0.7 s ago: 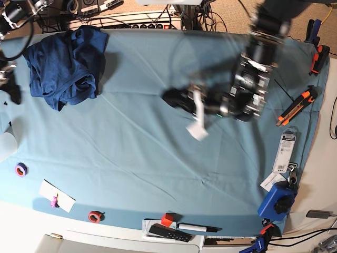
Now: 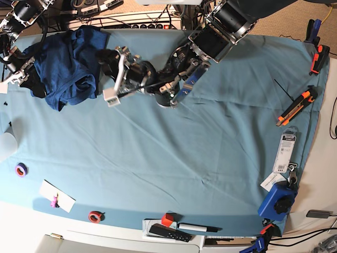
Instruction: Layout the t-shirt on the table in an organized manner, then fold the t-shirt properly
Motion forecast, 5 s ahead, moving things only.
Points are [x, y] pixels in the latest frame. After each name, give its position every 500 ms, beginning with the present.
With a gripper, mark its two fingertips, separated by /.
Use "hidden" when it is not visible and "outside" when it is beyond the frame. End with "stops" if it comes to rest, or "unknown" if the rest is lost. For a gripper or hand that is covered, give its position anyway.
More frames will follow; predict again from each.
robot's left gripper: [103, 71]/[97, 59] [105, 82]/[96, 71] [105, 88]/[96, 77] [104, 88]/[96, 77] [105, 88]/[96, 77] [108, 88]/[99, 77] [110, 86]/[102, 77] [131, 130]/[130, 129] [220, 168]/[219, 168] [248, 111]/[247, 110] [264, 37]/[263, 36]
robot's right gripper: [47, 94]/[46, 91] [47, 91]/[47, 91] [47, 89]/[47, 89] [31, 87]/[31, 87] [34, 79]/[34, 79] [20, 92]/[18, 89] [14, 99]/[12, 97] [26, 103]/[26, 103] [12, 119]/[12, 119] [31, 82]/[31, 82] [42, 32]/[42, 33]

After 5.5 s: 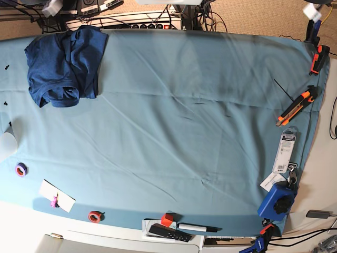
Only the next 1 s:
robot's left gripper: outside outside [222, 11]/[221, 11]
robot's right gripper: outside outside [118, 12]/[117, 12]

